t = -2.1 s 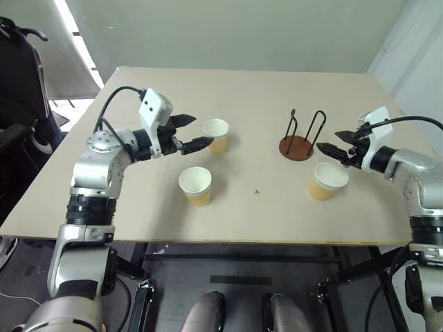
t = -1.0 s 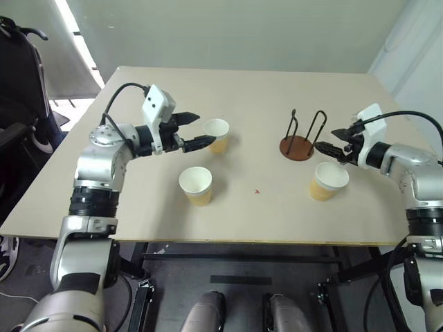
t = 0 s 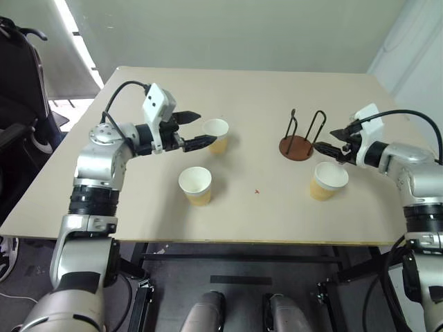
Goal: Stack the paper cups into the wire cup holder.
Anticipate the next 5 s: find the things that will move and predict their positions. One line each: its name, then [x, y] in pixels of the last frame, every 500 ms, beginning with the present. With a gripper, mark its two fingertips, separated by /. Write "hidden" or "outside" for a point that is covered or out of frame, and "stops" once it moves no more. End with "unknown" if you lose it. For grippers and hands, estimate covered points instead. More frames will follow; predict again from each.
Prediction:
wire cup holder with wooden base: [300, 138] [299, 137] [299, 135] [300, 135] [299, 134] [298, 134] [297, 133] [287, 138] [276, 161] [266, 176] [259, 186]
left gripper: [201, 116]/[217, 138] [202, 116]/[218, 138] [201, 115]/[217, 137] [200, 114]/[216, 136] [200, 114]/[216, 136] [200, 114]/[215, 136] [199, 113]/[215, 136] [203, 129]/[213, 154] [214, 144]/[216, 174] [218, 151]/[219, 181] [220, 154]/[220, 184]
right gripper: [330, 132]/[311, 144] [317, 126]/[299, 138] [311, 126]/[296, 136] [308, 127]/[297, 135] [321, 129]/[310, 138] [318, 128]/[310, 134] [308, 127]/[305, 129] [301, 129]/[298, 133] [293, 151]/[291, 156] [281, 164]/[279, 170] [276, 169]/[272, 181]

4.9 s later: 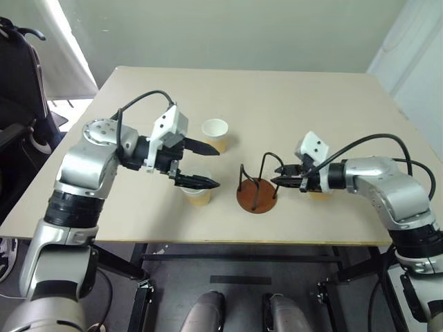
yellow and white paper cup: [327, 181] [327, 181] [327, 181] [327, 181] [325, 176] [316, 148] [299, 133] [284, 144] [272, 155] [265, 183] [265, 183]
left gripper: [220, 154]/[220, 185] [220, 153]/[221, 183] [222, 154]/[223, 185] [222, 153]/[222, 185] [218, 151]/[217, 183] [215, 146]/[214, 179] [213, 141]/[211, 174] [212, 142]/[210, 175] [210, 142]/[209, 176] [210, 142]/[209, 176] [207, 124]/[213, 155]
right gripper: [274, 171]/[271, 181] [286, 163]/[278, 181] [308, 159]/[301, 179] [323, 169]/[318, 189] [320, 174]/[318, 186] [317, 147]/[311, 157] [305, 132]/[297, 141] [288, 144]/[282, 153] [275, 157]/[269, 165] [269, 149]/[267, 180] [272, 104]/[262, 135]

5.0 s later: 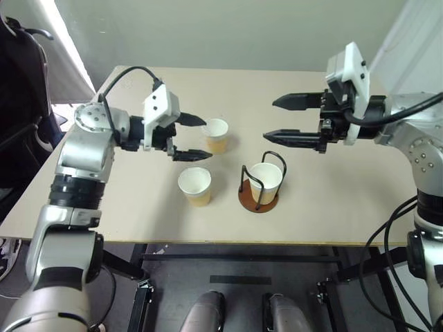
yellow and white paper cup: [216, 136] [216, 136] [216, 136] [216, 136] [216, 136] [214, 136] [213, 135] [224, 113] [231, 117] [243, 112] [247, 129]
left gripper: [207, 124]/[213, 155] [199, 116]/[205, 146] [204, 119]/[206, 148] [208, 122]/[206, 150] [211, 127]/[207, 151] [208, 133]/[206, 146] [206, 138]/[205, 142] [217, 121]/[217, 127] [223, 124]/[226, 131] [232, 119]/[236, 126] [235, 133]/[239, 141]
right gripper: [272, 104]/[262, 135] [273, 95]/[263, 128] [284, 107]/[276, 139] [296, 118]/[289, 150] [303, 126]/[298, 159] [305, 126]/[299, 159] [306, 127]/[300, 160] [311, 129]/[305, 162] [311, 132]/[305, 164] [298, 129]/[293, 161] [295, 134]/[289, 163]

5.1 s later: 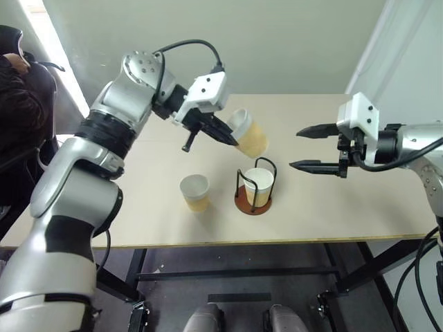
wire cup holder with wooden base: [255, 188] [257, 189] [260, 187] [265, 187] [259, 184] [253, 182] [249, 179] [245, 177] [242, 176] [239, 175] [238, 175]
yellow and white paper cup: [258, 186] [260, 186] [263, 185] [268, 185] [261, 182] [254, 180] [249, 178] [244, 176] [240, 176] [237, 176] [235, 175]
yellow and white paper cup: [247, 133] [252, 147] [253, 151] [263, 156] [260, 162] [254, 167] [250, 168] [245, 170] [241, 170] [238, 170] [236, 169]
left gripper: [235, 137]/[239, 145] [239, 148]/[242, 157] [242, 152]/[243, 162] [251, 156]/[252, 165] [254, 163]/[250, 174] [257, 158]/[247, 175] [257, 139]/[246, 163] [256, 119]/[245, 150] [245, 99]/[236, 137] [217, 126]/[207, 162] [202, 163]/[189, 196]
right gripper: [296, 135]/[289, 164] [294, 143]/[287, 172] [293, 144]/[284, 173] [294, 143]/[284, 172] [296, 142]/[285, 171] [297, 141]/[286, 170] [298, 138]/[287, 167] [299, 135]/[289, 164] [299, 136]/[289, 166] [291, 140]/[285, 171] [281, 142]/[275, 175]

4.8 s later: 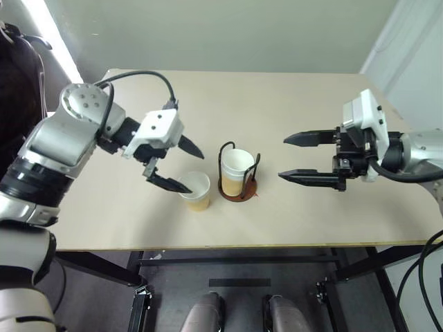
yellow and white paper cup: [195, 191] [194, 190] [193, 190] [194, 190] [194, 180] [192, 148] [205, 119] [231, 111] [242, 119] [243, 129] [237, 137]
left gripper: [204, 158]/[192, 192] [198, 169]/[185, 201] [195, 177]/[182, 204] [193, 188]/[186, 203] [189, 186]/[190, 192] [187, 154]/[189, 161] [199, 124]/[204, 132] [224, 115]/[228, 124] [234, 122]/[237, 132] [235, 131]/[237, 141] [230, 138]/[233, 148]
right gripper: [283, 142]/[278, 174] [277, 143]/[272, 176] [278, 144]/[273, 176] [285, 144]/[281, 176] [290, 143]/[285, 175] [291, 141]/[286, 172] [288, 140]/[283, 169] [289, 140]/[284, 169] stops

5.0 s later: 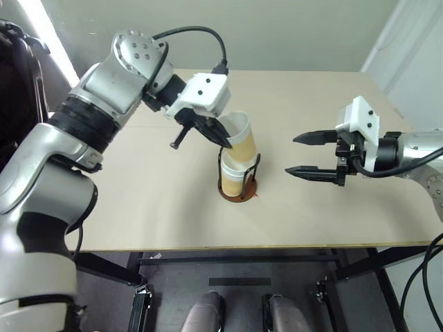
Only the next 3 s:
yellow and white paper cup: [237, 137] [236, 145] [231, 154] [234, 165] [232, 164] stops
left gripper: [230, 138]/[233, 148] [229, 146]/[230, 156] [227, 151]/[224, 163] [240, 139]/[227, 164] [232, 91]/[232, 128] [186, 96]/[202, 122] [160, 91]/[186, 111]
right gripper: [292, 140]/[284, 169] [294, 141]/[287, 170] [300, 131]/[293, 161] [303, 128]/[296, 159] [307, 125]/[298, 154] [308, 127]/[298, 151] [306, 126]/[296, 146]

